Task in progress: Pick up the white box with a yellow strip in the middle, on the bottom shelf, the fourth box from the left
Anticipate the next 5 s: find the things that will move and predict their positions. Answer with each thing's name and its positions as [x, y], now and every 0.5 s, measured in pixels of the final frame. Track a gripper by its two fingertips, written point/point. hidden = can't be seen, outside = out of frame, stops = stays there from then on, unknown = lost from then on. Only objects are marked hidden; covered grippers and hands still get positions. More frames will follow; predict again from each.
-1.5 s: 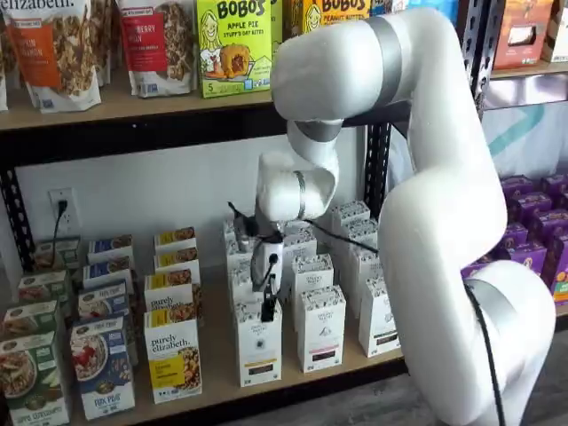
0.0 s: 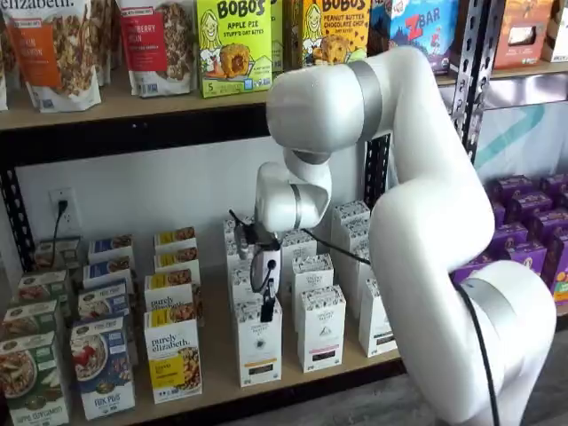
gripper: [266, 318]/[258, 291] [268, 317]/[260, 291] [269, 319]/[262, 294] [269, 324]/[262, 300] [266, 331]/[259, 305] [266, 334]/[259, 308] [265, 333]/[259, 311] [264, 332]/[259, 312] [264, 330]/[260, 315] [266, 332]/[261, 316] [269, 334]/[264, 319]

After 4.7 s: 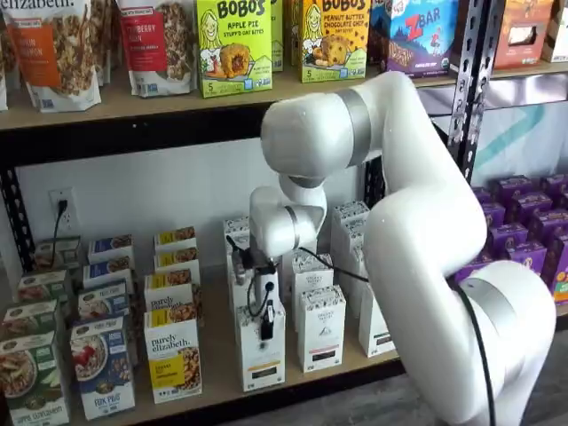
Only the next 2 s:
white box with yellow strip: [262, 348] [265, 354] [268, 358] stops
gripper: [267, 332]/[262, 317] [271, 339]/[266, 323] [274, 343]/[269, 327] [278, 342]/[272, 325] [278, 342]/[272, 323]

